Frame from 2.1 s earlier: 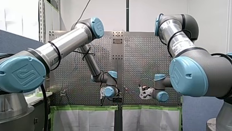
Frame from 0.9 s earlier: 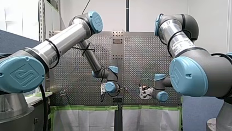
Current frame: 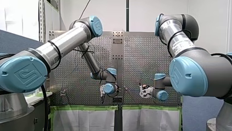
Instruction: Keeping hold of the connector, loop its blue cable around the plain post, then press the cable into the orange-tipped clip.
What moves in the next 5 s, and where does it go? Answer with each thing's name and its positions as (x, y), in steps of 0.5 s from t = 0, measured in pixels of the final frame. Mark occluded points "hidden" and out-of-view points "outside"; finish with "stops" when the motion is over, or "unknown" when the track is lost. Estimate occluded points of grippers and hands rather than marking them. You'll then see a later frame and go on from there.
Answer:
robot's left gripper: (118, 89) (117, 90) (116, 87) (115, 87) (114, 87) (114, 90) (118, 88) (121, 87) (119, 92) (123, 91) (123, 91)

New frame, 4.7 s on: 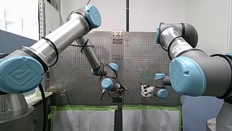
robot's left gripper: (123, 91) (123, 91) (123, 91) (123, 91) (122, 91) (122, 91) (121, 90) (116, 82) (112, 77) (109, 74) (105, 72)

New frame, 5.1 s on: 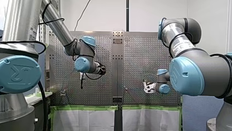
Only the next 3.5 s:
robot's left gripper: (104, 70) (104, 61) stops

